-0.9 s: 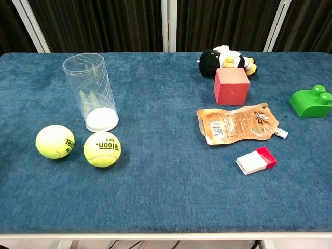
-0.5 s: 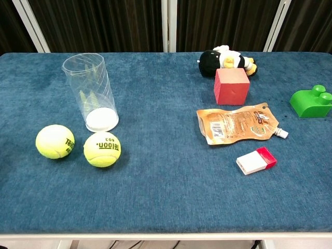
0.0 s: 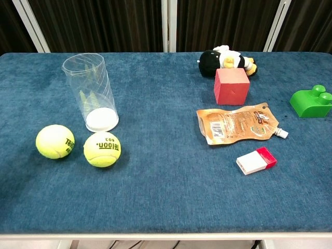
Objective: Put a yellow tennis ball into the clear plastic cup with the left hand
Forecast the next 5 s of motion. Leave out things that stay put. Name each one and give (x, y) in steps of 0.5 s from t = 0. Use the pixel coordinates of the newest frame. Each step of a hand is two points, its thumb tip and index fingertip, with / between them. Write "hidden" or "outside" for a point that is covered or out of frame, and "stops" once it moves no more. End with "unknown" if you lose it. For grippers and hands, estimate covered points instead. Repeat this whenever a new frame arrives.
yellow tennis ball: (55, 142) (55, 142) (55, 142) (55, 142) (51, 138) (1, 47) (56, 40) (78, 44) (89, 79) (100, 110) (100, 110)
white and black robot hand: outside (20, 174)/(59, 102) (39, 169)/(70, 118) (50, 163)/(74, 129) (52, 156)/(70, 127) outside (82, 59)/(97, 20) (78, 62)/(97, 24) (73, 65)/(96, 24) (76, 98)/(102, 59) (93, 156)/(126, 118)

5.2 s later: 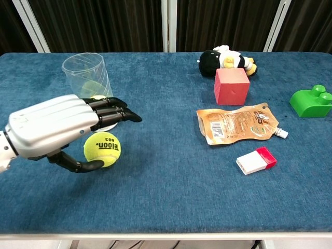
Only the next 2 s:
yellow tennis ball: (102, 149) (102, 148) (93, 135) (70, 51) (77, 34)
white and black robot hand: (103, 163)/(141, 120) (101, 169)/(132, 135) (96, 157)/(115, 131) (82, 78)/(94, 41) (88, 57)/(98, 21)

